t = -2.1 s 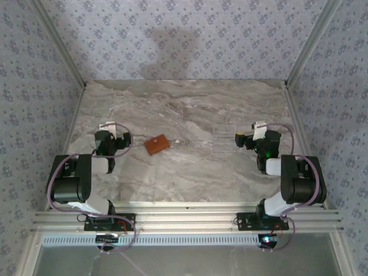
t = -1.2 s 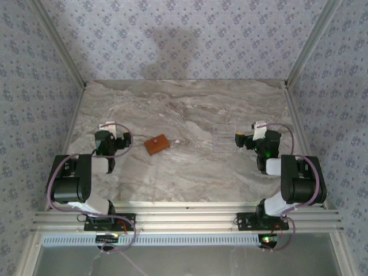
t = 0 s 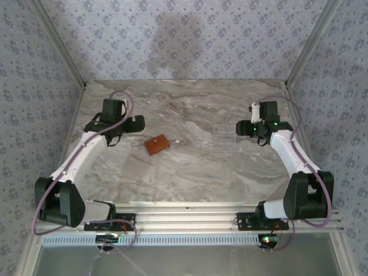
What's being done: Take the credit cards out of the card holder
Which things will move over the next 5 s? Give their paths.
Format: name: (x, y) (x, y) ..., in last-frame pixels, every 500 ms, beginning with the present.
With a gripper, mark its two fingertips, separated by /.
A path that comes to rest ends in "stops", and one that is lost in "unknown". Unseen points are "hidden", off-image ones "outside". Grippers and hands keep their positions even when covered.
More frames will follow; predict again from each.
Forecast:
brown leather card holder: (156, 144) (156, 144) (156, 144) (156, 144) (156, 144) (157, 144) (158, 147) (162, 159) (167, 163) (170, 165) (172, 166)
clear acrylic card stand: (224, 138) (224, 138) (224, 138) (224, 138) (223, 137) (208, 129) (195, 126) (190, 128) (189, 130) stops
robot's left gripper: (120, 124)/(140, 122) (121, 133)/(142, 131) (122, 135)/(142, 133) (123, 136)/(143, 134) (134, 140)/(153, 140) (148, 138)/(166, 141) (153, 142)/(169, 145) (155, 155)/(171, 157) (160, 161)/(178, 162) (162, 166)/(180, 166) (160, 165)/(178, 163)
robot's right gripper: (239, 129)/(251, 129) (236, 132)/(243, 132) (234, 133)/(238, 134) (234, 135)/(237, 135) (234, 134)/(234, 134) (218, 125)/(218, 125) (204, 122)/(204, 122) (201, 124)/(201, 124) (199, 127)/(200, 127) (198, 127)/(201, 127) (198, 128)/(203, 128)

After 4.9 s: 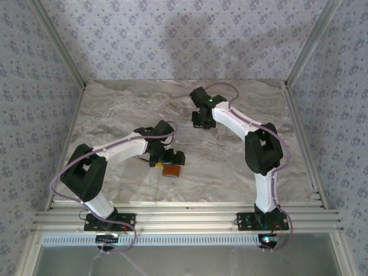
brown leather card holder: (172, 166) (173, 166) (172, 166) (172, 165) (172, 165) (174, 164) (177, 164) (186, 166) (191, 171) (192, 173) (193, 173)
robot's left gripper: (163, 166)/(181, 164) (159, 163)/(176, 160) (162, 164)/(176, 163) (164, 167)/(174, 165) (165, 167)/(173, 164) (171, 167)/(178, 163) (171, 167)/(178, 163) (174, 156)/(183, 157) (183, 164)/(188, 171) (185, 169)/(189, 177) (188, 169)/(191, 175)
robot's right gripper: (198, 126)/(203, 126) (199, 137)/(204, 138) (191, 156)/(197, 158) (183, 162)/(189, 164) (180, 162)/(185, 165) (179, 162)/(185, 165) (181, 163)/(183, 164) (190, 163)/(191, 163) (196, 167)/(197, 168) stops

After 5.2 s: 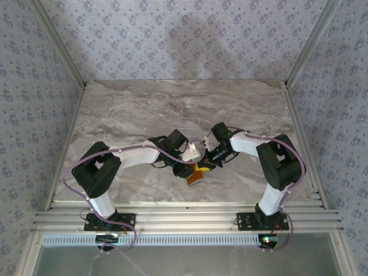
brown leather card holder: (193, 174) (193, 172) (192, 166) stops
robot's left gripper: (189, 170)/(191, 174) (187, 170)/(188, 172) (174, 156)/(180, 161) (164, 151)/(175, 151) (175, 156)/(187, 157) (175, 160)/(182, 160) (175, 162)/(179, 161) (177, 162)/(178, 162) (176, 164)/(177, 164) stops
robot's right gripper: (196, 169)/(197, 170) (198, 168)/(198, 168) (197, 165)/(197, 165) (193, 161)/(197, 163) (201, 159)/(207, 161) (204, 160)/(210, 163) (200, 158)/(206, 160) (192, 160)/(202, 161) (184, 159)/(201, 158) (182, 162)/(200, 161) (185, 161)/(202, 159)

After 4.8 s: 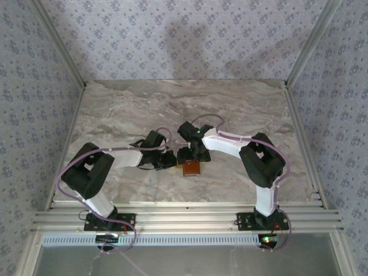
robot's left gripper: (176, 164)/(177, 164) (175, 165)/(176, 164) (170, 163)/(171, 162) (164, 151)/(172, 150) (175, 158)/(185, 158) (174, 162)/(182, 162) (174, 162)/(182, 162) (173, 162)/(181, 162) (171, 159)/(179, 158) (173, 159)/(178, 159) (175, 160)/(180, 160)
robot's right gripper: (183, 162)/(201, 161) (190, 157)/(204, 157) (204, 160)/(205, 160) (201, 158)/(202, 158) (198, 158)/(199, 158) (197, 157)/(198, 157) (204, 159)/(209, 160) (204, 162)/(212, 161) (203, 156)/(211, 155) (198, 155)/(204, 155) (191, 163)/(195, 163)

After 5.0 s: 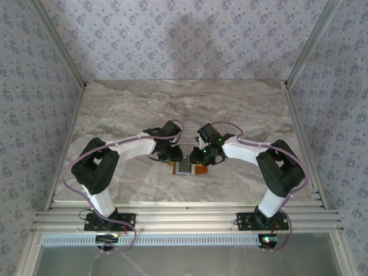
robot's right gripper: (191, 162)/(194, 163) (189, 163)/(192, 164) (186, 163)/(187, 164) (186, 163)/(187, 163) (185, 162)/(186, 163) (185, 162)/(186, 163) (187, 163)/(187, 163) stops

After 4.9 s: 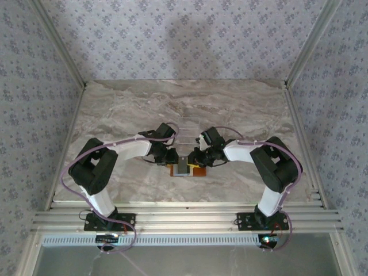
black credit card: (184, 165) (183, 165) (186, 165) (186, 164) (186, 164) (186, 164) (187, 164) (194, 162) (200, 148) (198, 138) (193, 135)
robot's left gripper: (173, 164)/(176, 163) (173, 164)/(176, 163) (172, 163)/(175, 163) (172, 163)/(176, 163) (171, 165)/(177, 165) (171, 165)/(178, 165) (171, 164)/(177, 165) (171, 164)/(177, 165) (170, 159)/(177, 158) (154, 159)/(160, 157) (149, 157)/(157, 154)
robot's right gripper: (188, 163)/(190, 164) (187, 163)/(188, 164) (191, 163)/(193, 163) (189, 162)/(191, 163) (189, 162)/(190, 163) (189, 162)/(190, 163) (190, 162)/(190, 162) (197, 159)/(197, 160) (203, 147)/(203, 147) (199, 129)/(200, 129) (191, 127)/(191, 127)

